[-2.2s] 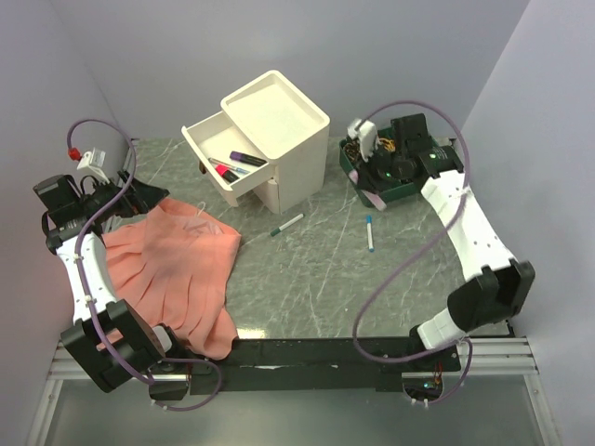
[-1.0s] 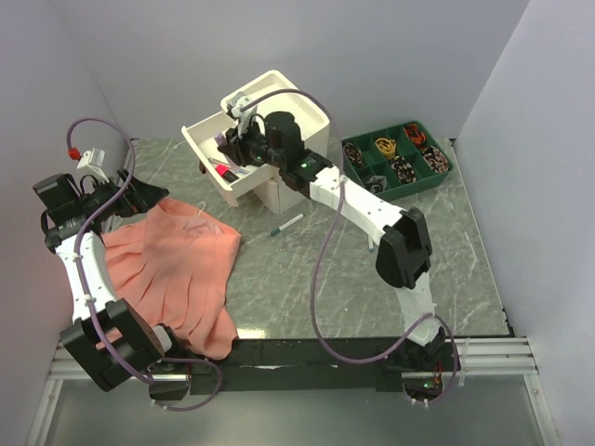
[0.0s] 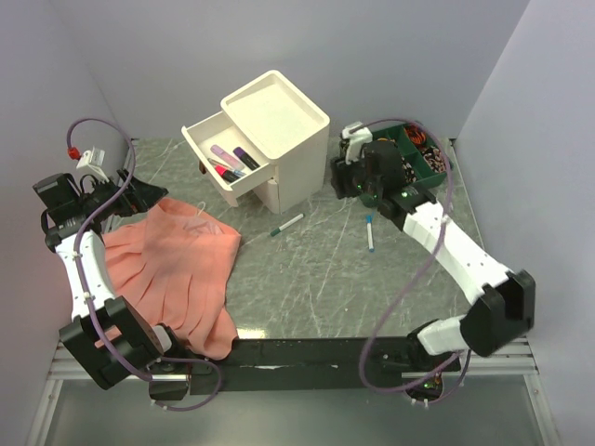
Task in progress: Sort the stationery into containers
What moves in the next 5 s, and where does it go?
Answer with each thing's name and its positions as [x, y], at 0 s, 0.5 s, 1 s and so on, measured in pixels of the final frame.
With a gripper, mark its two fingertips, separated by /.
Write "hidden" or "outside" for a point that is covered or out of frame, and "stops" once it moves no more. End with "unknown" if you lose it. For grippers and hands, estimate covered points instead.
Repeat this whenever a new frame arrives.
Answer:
white marker with blue cap: [370, 233] [370, 233] [370, 233] [368, 236] [328, 203] [259, 146] [225, 159] [219, 165] stops
robot's right gripper: [332, 182]/[348, 175] [364, 217]/[376, 216] [369, 226]/[377, 226] [372, 227]/[372, 227] [315, 202]/[315, 202] [254, 133]/[254, 133] [219, 140]/[229, 133] [262, 199]/[262, 185] [295, 246]/[289, 237] [285, 237]/[278, 227] [279, 233]/[273, 225]

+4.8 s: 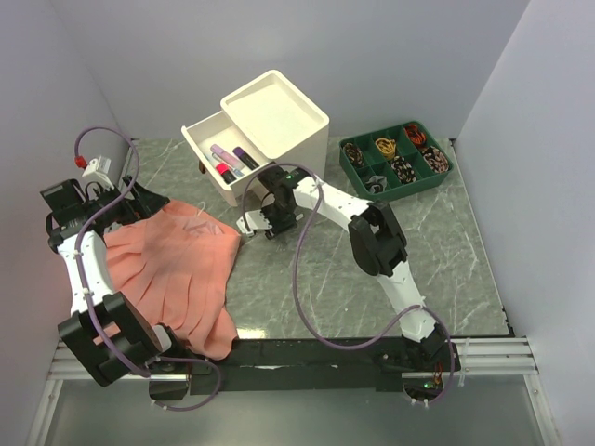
white marker with green cap: [287, 225] [288, 225] [291, 226] [256, 168] [228, 151] [226, 159] [227, 160] [230, 158] [232, 157] [231, 154] hidden
cream top drawer: [232, 154] [231, 153] [231, 153] [231, 153] [231, 153] [231, 153] [231, 153] [236, 151] [239, 149] [240, 147] [250, 142]
robot's left gripper: [147, 204]/[167, 198] [145, 204]/[165, 198] [144, 203]/[165, 197] [145, 197]/[164, 192] [153, 201]/[171, 195] [174, 198]/[188, 192] [200, 177]/[200, 177] [210, 171]/[210, 171] [215, 165]/[215, 165] [210, 164]/[210, 164] [217, 153]/[217, 153]
robot's right gripper: [281, 233]/[275, 224] [283, 236]/[279, 231] [286, 237]/[286, 237] [242, 157]/[242, 157] [214, 144]/[214, 144] [223, 133]/[231, 125] [265, 97]/[265, 97] [262, 120]/[262, 120] [254, 128]/[254, 128] stops

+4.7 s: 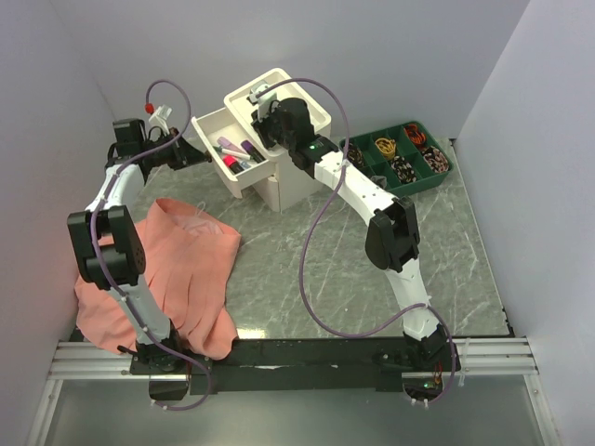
cream top drawer: [241, 147] [254, 140] [268, 133] [274, 130] [275, 130] [275, 130] [274, 129] [271, 127] [272, 118] stops
cream drawer cabinet: [279, 139] [279, 139] [279, 139] [279, 139] [279, 139] [279, 139] [278, 139] [274, 138] [273, 130] stops
robot's left gripper: [209, 157]/[209, 157] [223, 151]/[223, 151] [236, 148]/[236, 148] [248, 146]/[248, 146] [231, 148]/[235, 147] [208, 163]/[226, 163] [199, 154]/[220, 155] [197, 158]/[218, 158] [197, 163]/[218, 162] stops
robot's right gripper: [253, 129]/[253, 129] [251, 129]/[251, 129] [250, 129]/[250, 129] [250, 128]/[250, 128] [264, 118]/[280, 114] [304, 115]/[323, 123] [313, 130]/[319, 134] [320, 114]/[325, 115] [321, 93]/[325, 93] [322, 83]/[324, 82] [315, 93]/[329, 93]

